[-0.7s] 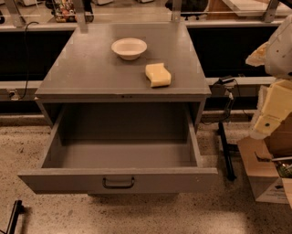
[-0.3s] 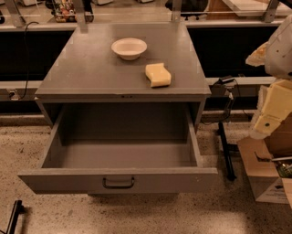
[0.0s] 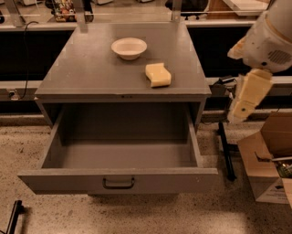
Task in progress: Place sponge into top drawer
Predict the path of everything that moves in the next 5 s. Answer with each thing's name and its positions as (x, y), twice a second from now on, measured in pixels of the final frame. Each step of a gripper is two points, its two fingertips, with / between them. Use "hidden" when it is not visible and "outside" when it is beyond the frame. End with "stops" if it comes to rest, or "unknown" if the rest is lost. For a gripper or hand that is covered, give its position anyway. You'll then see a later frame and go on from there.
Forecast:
yellow sponge: (158, 75) (158, 75) (158, 75) (158, 75) (158, 75) (157, 74) (153, 71) (153, 77) (151, 88) (147, 92) (139, 107)
robot gripper: (234, 121)/(229, 55) (200, 90)/(204, 40) (172, 77)/(187, 37) (154, 76)/(177, 47) (145, 82)/(175, 67) (144, 79)/(164, 68) (141, 72)/(151, 65) (143, 80)/(151, 72) (142, 95)/(149, 84) (138, 99)/(145, 88) (133, 116)/(136, 103)

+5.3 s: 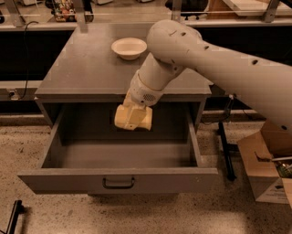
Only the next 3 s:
yellow sponge: (133, 117) (131, 123) (132, 136) (132, 144) (131, 148) (131, 149) (131, 151)
robot gripper: (130, 128)/(130, 114) (128, 133)/(129, 119) (129, 146)/(130, 133) (128, 153)/(130, 141) (129, 158)/(129, 138) (132, 162)/(128, 129) (134, 166)/(126, 120)

